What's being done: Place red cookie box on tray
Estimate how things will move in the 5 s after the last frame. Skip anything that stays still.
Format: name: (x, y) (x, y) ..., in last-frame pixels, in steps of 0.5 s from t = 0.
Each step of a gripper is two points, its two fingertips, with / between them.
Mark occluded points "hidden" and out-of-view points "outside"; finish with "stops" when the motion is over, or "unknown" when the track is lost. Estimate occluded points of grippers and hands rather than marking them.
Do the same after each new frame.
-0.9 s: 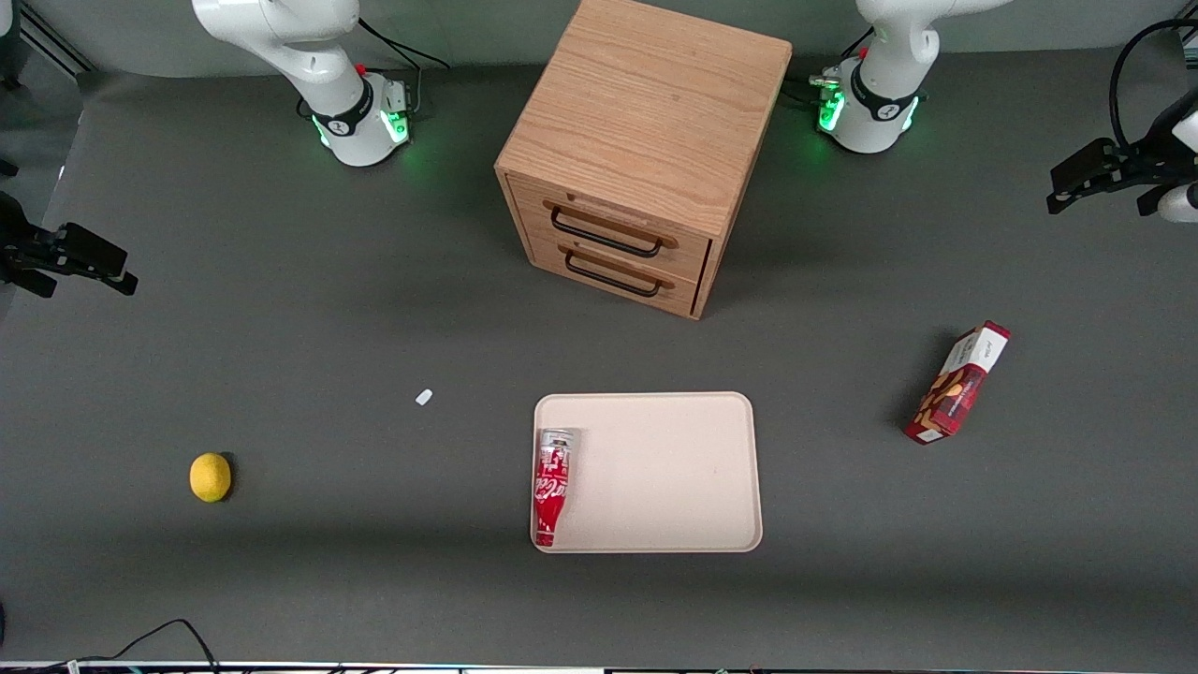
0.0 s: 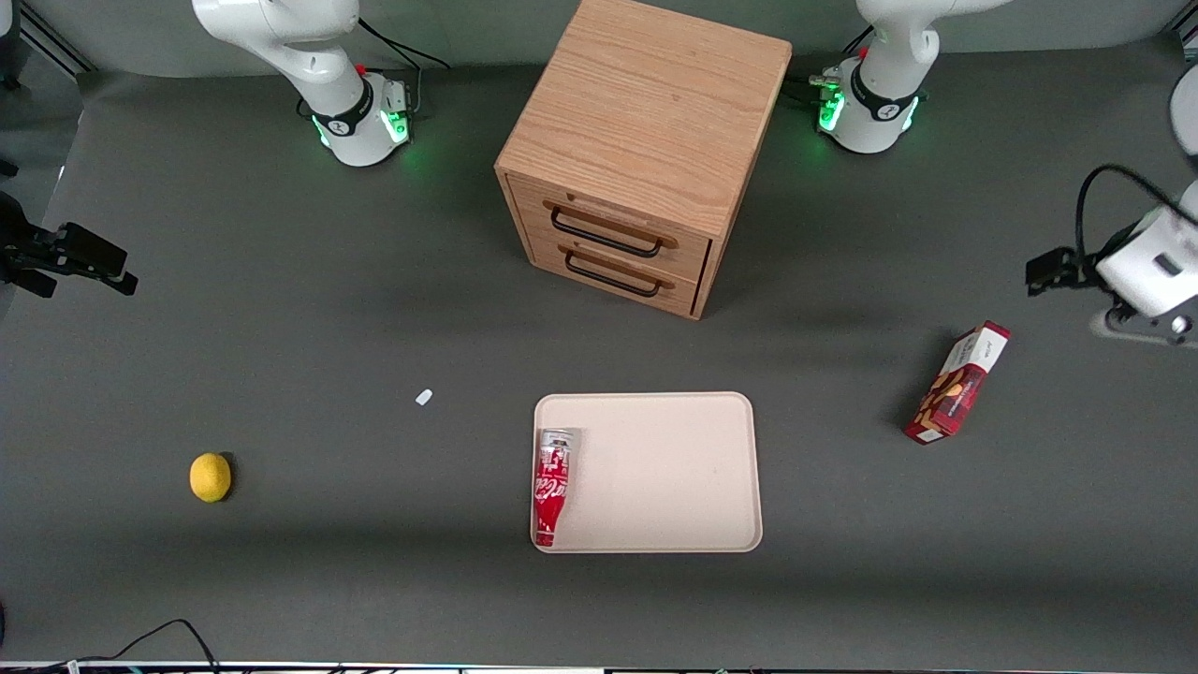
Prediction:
red cookie box: (958, 382) (958, 382) (958, 382) (966, 381) (973, 381) (981, 380) (940, 385) (796, 414) (748, 446) (745, 453) (744, 455)
gripper: (1032, 291)/(1110, 300) (978, 345)/(1042, 367) (945, 362)/(998, 389) (944, 375)/(984, 396) (956, 383)/(967, 389) (976, 378)/(986, 382) (935, 380)/(947, 381) (784, 414)/(794, 413) (731, 452)/(741, 452) stops

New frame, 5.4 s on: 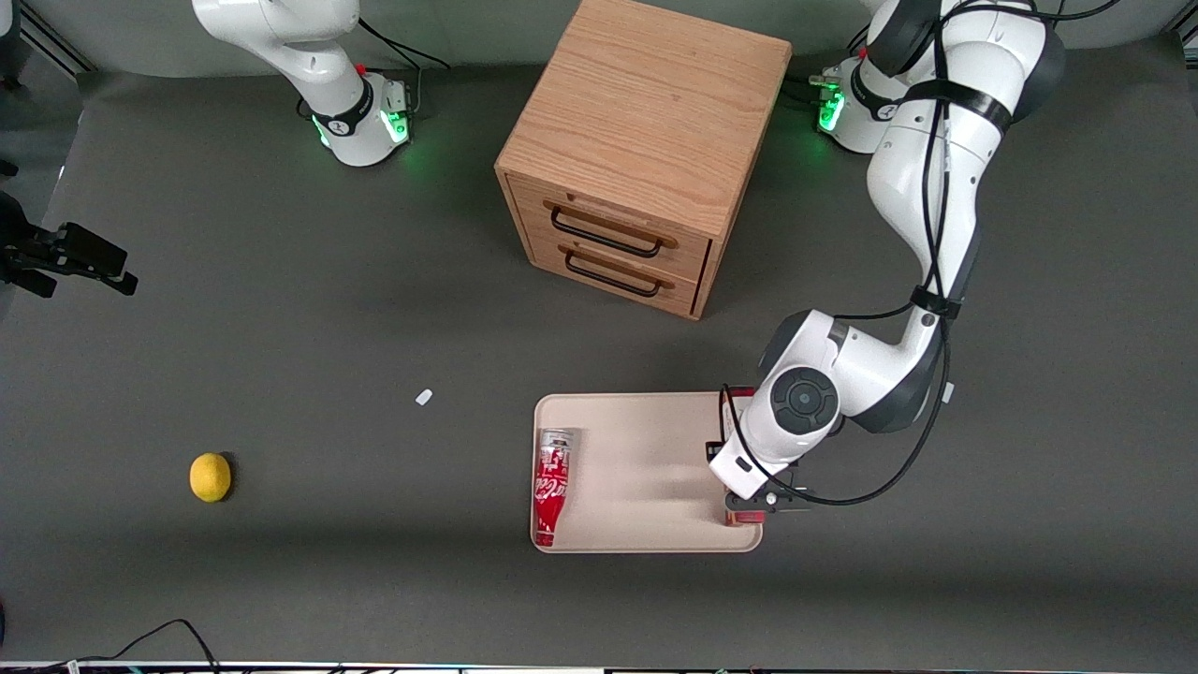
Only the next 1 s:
gripper: (726, 464)/(760, 463) (740, 478)/(799, 472) (917, 404)/(987, 400)

